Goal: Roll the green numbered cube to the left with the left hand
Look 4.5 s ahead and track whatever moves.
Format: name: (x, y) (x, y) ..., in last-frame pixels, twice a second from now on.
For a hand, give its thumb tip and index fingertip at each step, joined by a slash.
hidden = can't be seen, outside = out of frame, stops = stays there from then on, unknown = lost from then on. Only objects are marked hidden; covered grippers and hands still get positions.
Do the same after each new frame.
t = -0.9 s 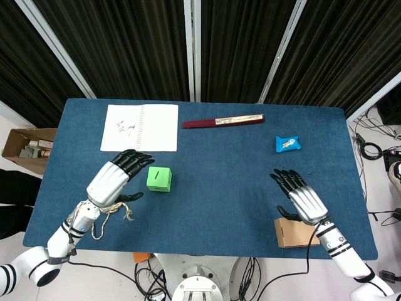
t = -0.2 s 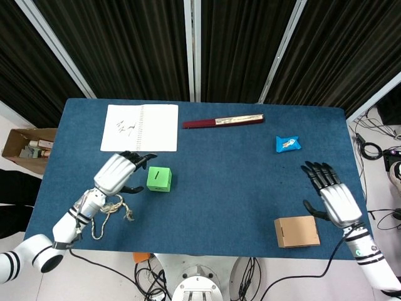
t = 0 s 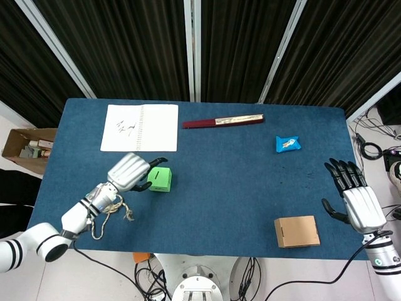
green numbered cube: (159, 179) (159, 179) (159, 179) (155, 180) (144, 180) (134, 184) (139, 186) (144, 187) (140, 187) (140, 187)
left robot hand: (151, 183)/(167, 161) (166, 184)/(183, 170) (163, 185)/(180, 173) (150, 183)/(165, 169) (131, 181)/(142, 168) (117, 185)/(127, 172) (118, 192)/(128, 179) (122, 194)/(132, 184) (112, 184)/(120, 173) (89, 167)/(76, 134)
right robot hand: (323, 200)/(325, 164) (322, 201)/(324, 165) (323, 201)/(324, 165) (322, 201)/(323, 166) (320, 201)/(321, 166) (317, 200)/(317, 166) (317, 201)/(316, 166) (318, 200)/(317, 166) (321, 201)/(322, 165) (337, 198)/(342, 162)

